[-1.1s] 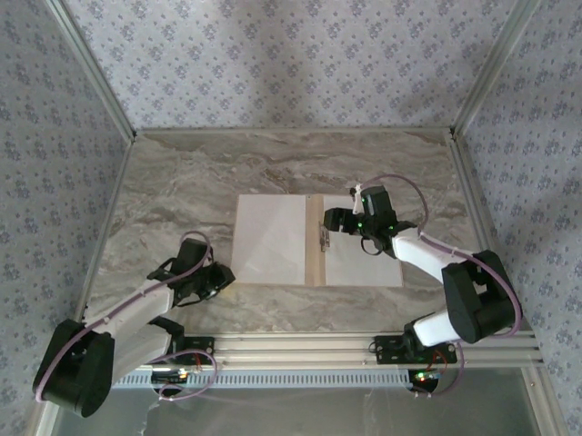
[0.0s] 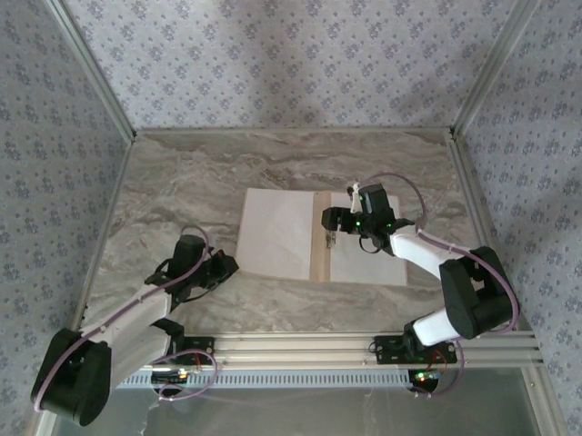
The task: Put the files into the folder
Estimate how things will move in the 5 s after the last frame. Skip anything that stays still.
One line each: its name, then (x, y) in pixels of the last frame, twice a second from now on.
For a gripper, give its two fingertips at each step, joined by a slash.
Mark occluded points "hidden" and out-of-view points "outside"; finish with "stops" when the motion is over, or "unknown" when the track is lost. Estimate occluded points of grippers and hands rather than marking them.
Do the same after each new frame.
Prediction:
tan folder with white paper: (321, 237) (292, 229) (280, 228) (279, 230) (279, 231) (288, 224) (285, 219) (282, 213) stops
robot's left gripper: (238, 265)/(238, 265) (212, 250)/(212, 250) (195, 238)/(195, 238) (195, 227)/(195, 227) (241, 227)/(241, 227) (282, 239)/(282, 239) (301, 246)/(301, 246) (317, 235)/(317, 235) (323, 240)/(323, 240) (315, 237)/(329, 243) (305, 222)/(331, 230)
robot's right gripper: (324, 217)/(345, 219) (326, 211)/(347, 212) (327, 212)/(348, 213) (328, 212)/(348, 213) (335, 210)/(355, 214) (343, 210)/(364, 215) (350, 208)/(371, 215) stops

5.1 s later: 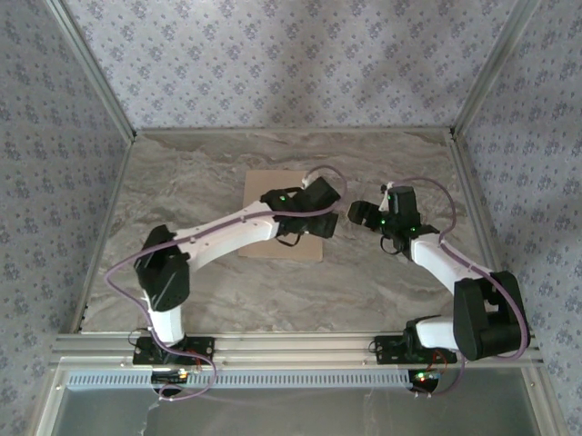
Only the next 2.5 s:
robot's left gripper: (298, 215)/(326, 223) (232, 196)/(266, 197) (155, 213)/(188, 200) (142, 223)/(174, 211) (156, 214)/(188, 207) (155, 215)/(187, 209)
robot's right gripper: (353, 209)/(374, 217) (369, 202)/(394, 212) (397, 202)/(426, 215) (396, 205)/(427, 211) (388, 209)/(419, 211) (388, 208)/(419, 209)

